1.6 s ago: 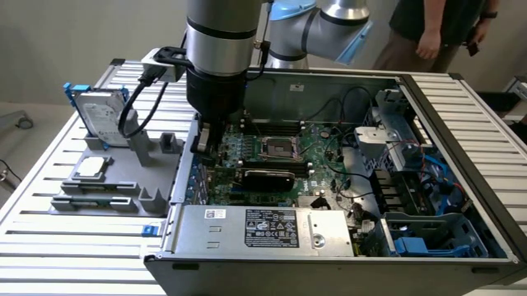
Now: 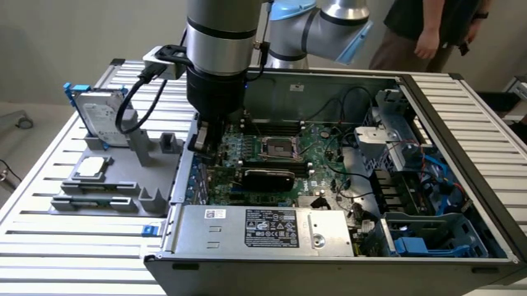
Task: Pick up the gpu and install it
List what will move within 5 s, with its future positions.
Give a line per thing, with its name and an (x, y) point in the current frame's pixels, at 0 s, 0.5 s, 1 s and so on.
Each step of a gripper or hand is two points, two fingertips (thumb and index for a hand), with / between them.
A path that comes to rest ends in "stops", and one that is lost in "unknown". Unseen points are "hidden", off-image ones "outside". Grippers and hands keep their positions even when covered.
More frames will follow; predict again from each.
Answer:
human hand on the left: (433, 55)/(426, 59) (428, 59)/(420, 63) (423, 62)/(415, 67) (416, 64)/(408, 69) (409, 66)/(401, 71) (401, 68)/(393, 73) (400, 68)/(392, 73) (402, 67)/(394, 72) (404, 66)/(396, 70) (406, 65)/(398, 69) (409, 64)/(400, 69)
human hand on the right: (465, 40)/(463, 47) outside outside outside outside outside outside outside outside (441, 36)/(439, 42) outside

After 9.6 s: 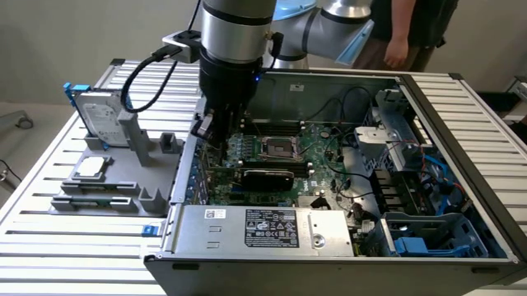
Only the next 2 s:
gripper: (219, 155)/(219, 155) (222, 146)/(222, 146) (227, 136)/(227, 136) (238, 127)/(238, 127) (244, 119)/(243, 119)

